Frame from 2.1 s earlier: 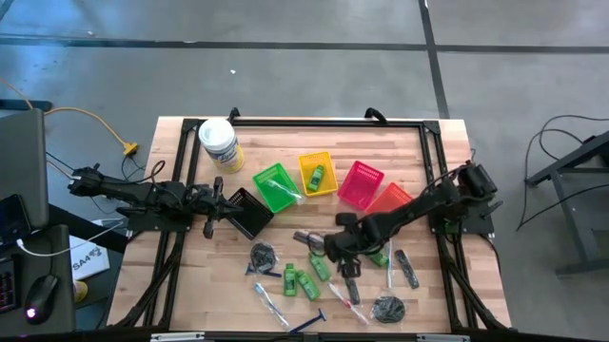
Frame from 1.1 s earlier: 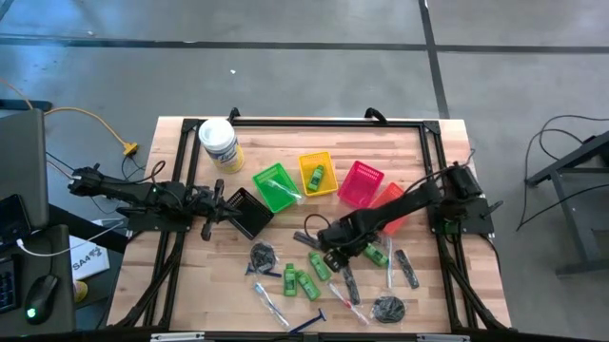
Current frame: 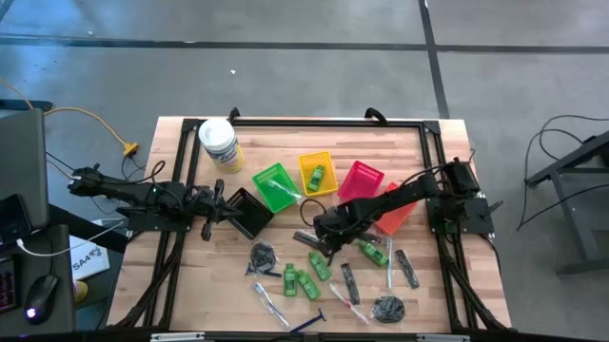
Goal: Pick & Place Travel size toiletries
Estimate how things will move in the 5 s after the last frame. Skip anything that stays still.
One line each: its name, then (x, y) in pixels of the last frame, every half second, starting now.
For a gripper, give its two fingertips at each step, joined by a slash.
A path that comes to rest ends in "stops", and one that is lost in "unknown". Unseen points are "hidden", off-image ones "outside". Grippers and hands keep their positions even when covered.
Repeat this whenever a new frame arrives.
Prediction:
blue disposable razor: (343, 242) (343, 242) (343, 242) (343, 242) (343, 242) hidden hidden hidden hidden (247, 205) (248, 207)
robot's left gripper: (242, 214)/(242, 214) (242, 214)/(242, 214) (242, 214)/(242, 214) (242, 214)/(242, 214) (242, 214)/(242, 214) (242, 214)/(242, 214) (235, 204)/(235, 204) (226, 196)/(226, 196) stops
robot's right gripper: (332, 246)/(341, 240) (333, 244)/(339, 236) (339, 242)/(339, 232) (336, 242)/(341, 233) (340, 247)/(343, 237) (339, 239)/(339, 237) (316, 239)/(316, 237) (286, 222)/(286, 221) (254, 217)/(254, 215) (243, 207)/(243, 205) (246, 210)/(246, 208)

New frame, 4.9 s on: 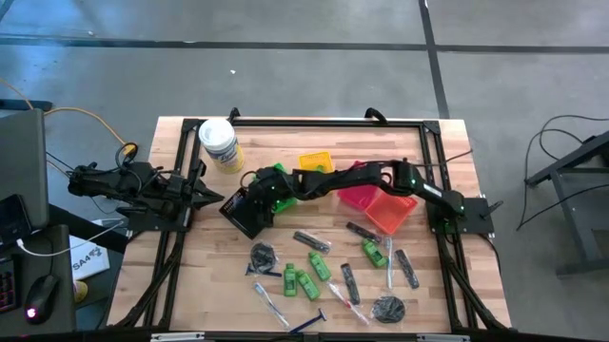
robot's left gripper: (224, 197)/(224, 197) (224, 197)/(224, 197) (225, 198)/(225, 198) (225, 198)/(225, 198) (225, 195)/(225, 195) (226, 196)/(226, 196) (227, 189)/(227, 189) (236, 196)/(236, 196) (247, 202)/(247, 202) (260, 211)/(260, 211) (265, 218)/(265, 218)
robot's right gripper: (245, 207)/(245, 205) (246, 210)/(246, 209) (246, 215)/(246, 210) (246, 211)/(245, 204) (299, 217)/(299, 217) (372, 193)/(372, 193) (385, 201)/(385, 201) (386, 201)/(386, 201) (384, 201)/(383, 201) (382, 201)/(381, 201) (380, 207)/(380, 206)

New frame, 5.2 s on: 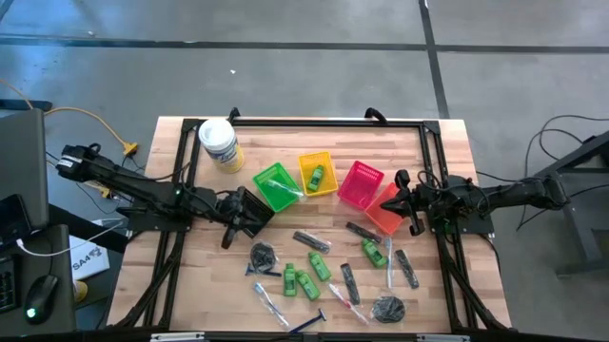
robot's left gripper: (263, 225)/(263, 225) (255, 241)/(255, 241) (250, 234)/(250, 234) (251, 231)/(251, 235) (250, 235)/(249, 238) (252, 238)/(251, 241) (256, 244)/(256, 247) (258, 230)/(258, 233) (283, 231)/(283, 234) (311, 228)/(307, 239) (309, 225)/(301, 245)

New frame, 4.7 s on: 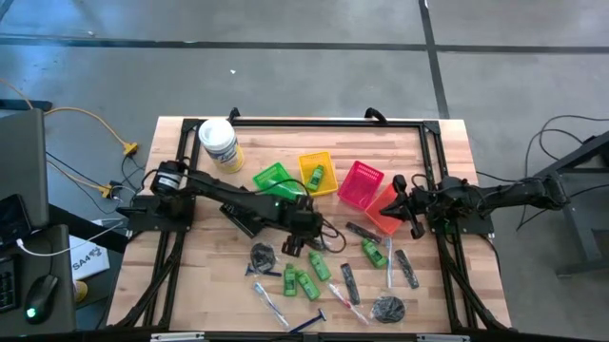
black comb in clear wrapper: (312, 241) (312, 241) (312, 241) (313, 241) (314, 241) (314, 242) (314, 238) (315, 233) (315, 229) (285, 223) (266, 216)
robot's left gripper: (311, 219)/(306, 237) (310, 226)/(303, 245) (309, 227)/(301, 245) (308, 229)/(302, 244) (304, 233)/(300, 242) (303, 233)/(303, 233) (305, 227)/(305, 227) (309, 226)/(309, 226) (307, 221)/(307, 221) (284, 217)/(284, 217) (264, 208)/(264, 208)

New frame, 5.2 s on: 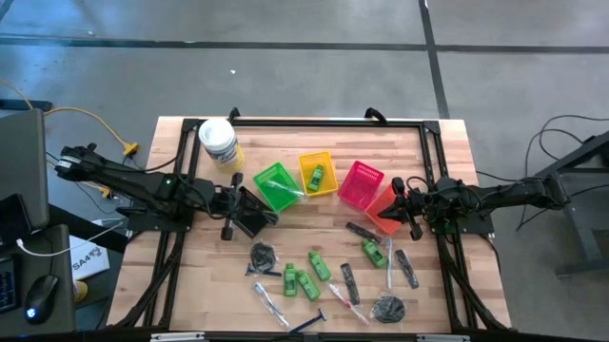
black comb in clear wrapper: (261, 213) (263, 213) (298, 219) (325, 202) (351, 185) (369, 176) (371, 177) (368, 177) stops
robot's left gripper: (263, 210)/(263, 210) (267, 210)/(267, 210) (299, 211)/(299, 211) (330, 188)/(330, 188) (350, 176)/(350, 176) (360, 176)/(360, 176) (365, 180)/(365, 180) (361, 176)/(361, 176) (357, 179)/(357, 179) stops

